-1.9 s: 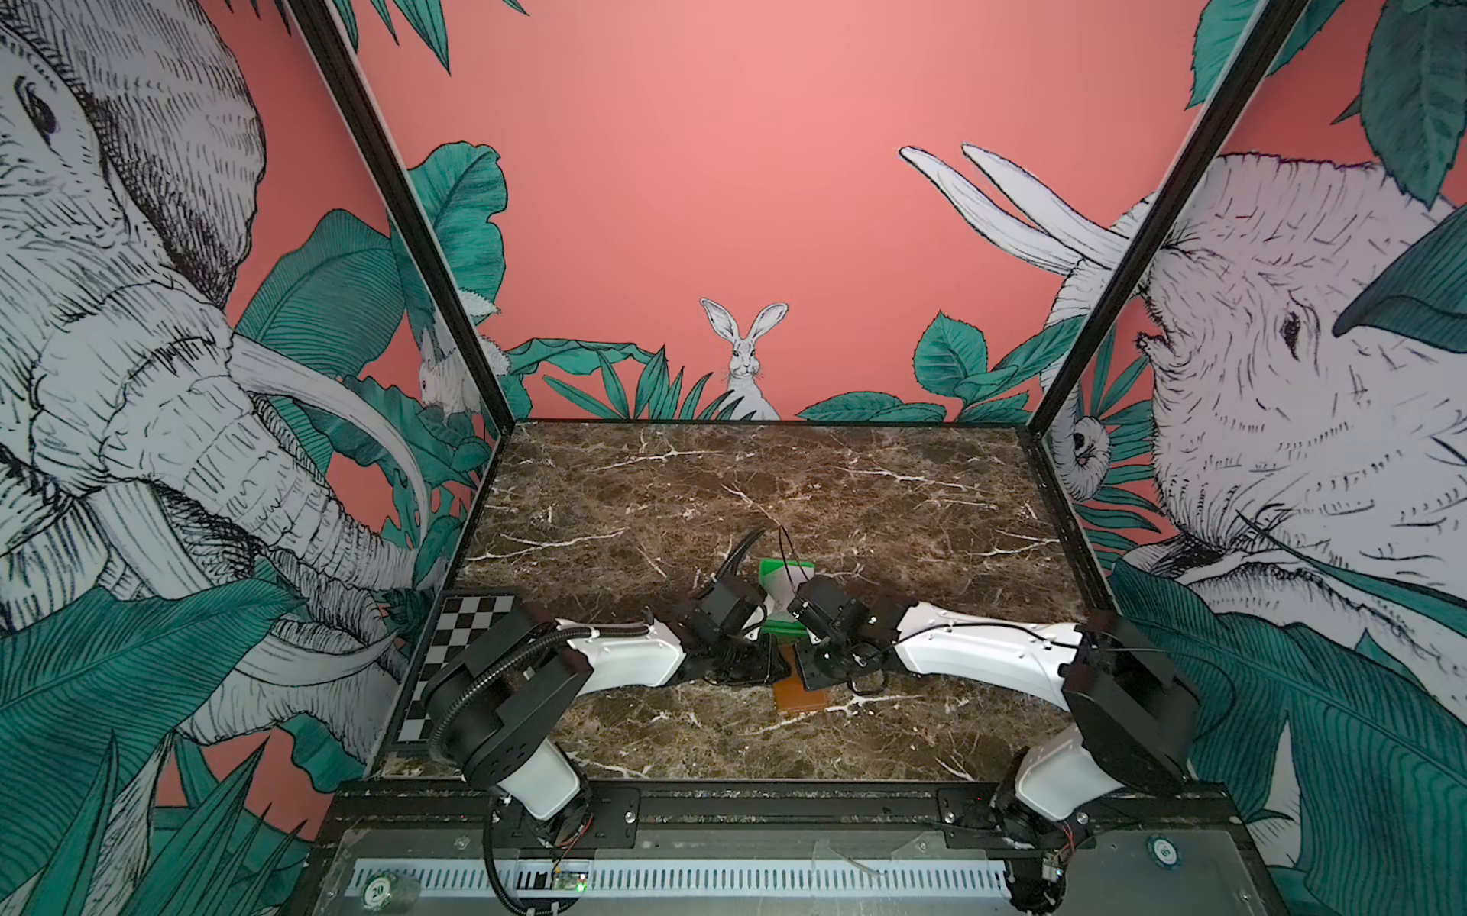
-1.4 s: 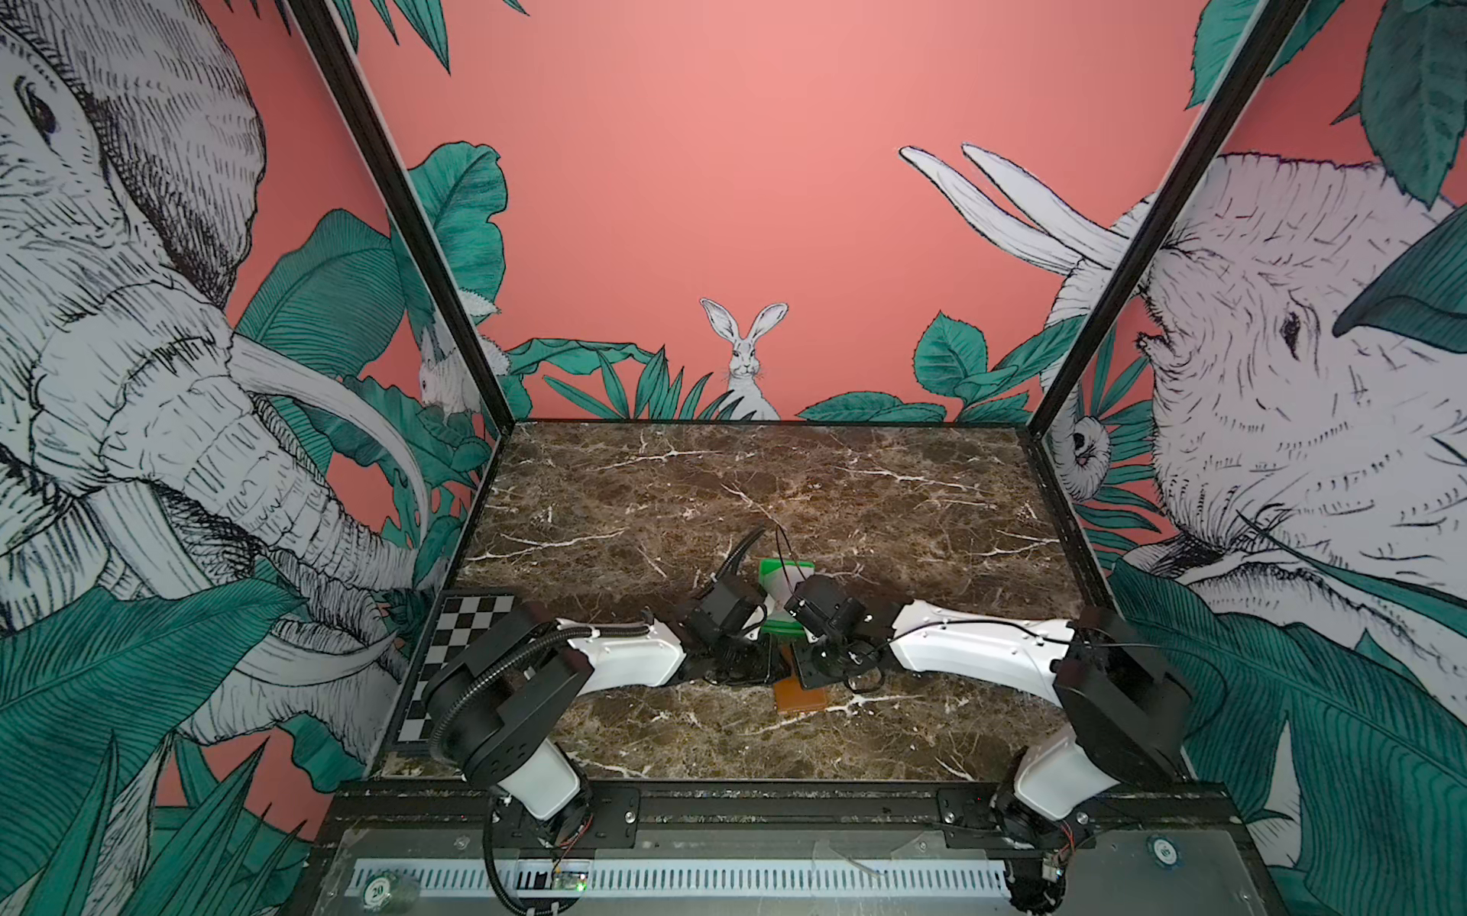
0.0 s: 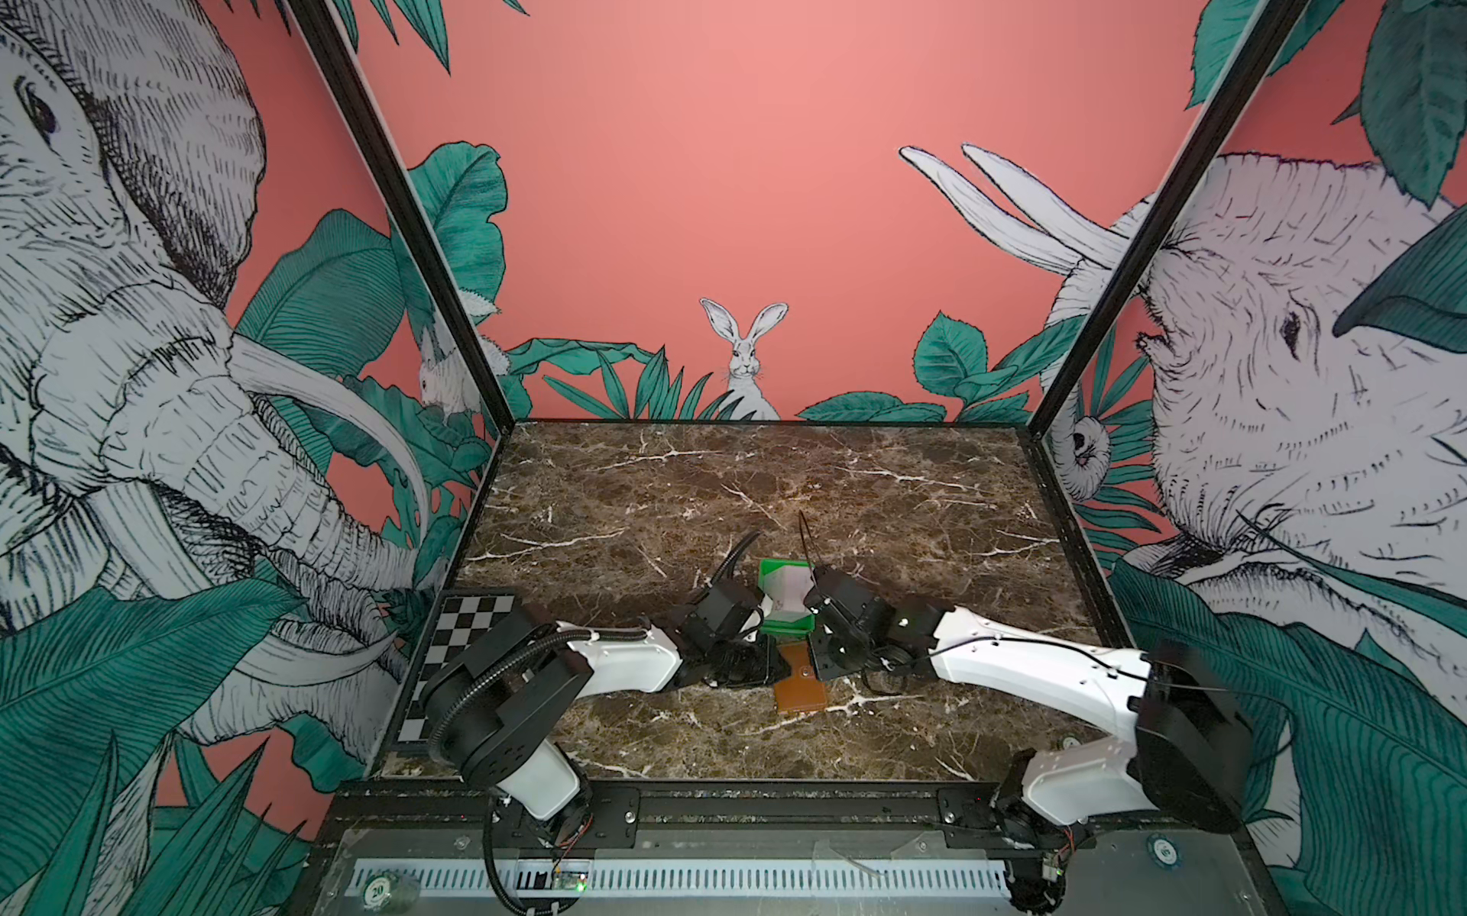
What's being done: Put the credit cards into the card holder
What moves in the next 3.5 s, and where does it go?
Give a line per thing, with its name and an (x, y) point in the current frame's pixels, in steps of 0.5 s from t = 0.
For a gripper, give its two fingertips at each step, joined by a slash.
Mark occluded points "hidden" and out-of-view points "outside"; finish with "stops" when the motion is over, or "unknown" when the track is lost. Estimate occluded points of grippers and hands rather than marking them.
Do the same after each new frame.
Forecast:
robot's left gripper: (784, 674)/(790, 673) (774, 647)/(799, 647) (698, 585)/(748, 582) (618, 562)/(676, 563) (569, 555)/(627, 555) (561, 549)/(616, 550) stops
robot's right gripper: (814, 655)/(822, 653) (828, 620)/(875, 610) (871, 589)/(934, 578) (901, 581)/(966, 570) (932, 546)/(995, 544) (947, 543)/(1007, 545) (948, 543)/(1006, 544) (947, 555)/(1003, 558)

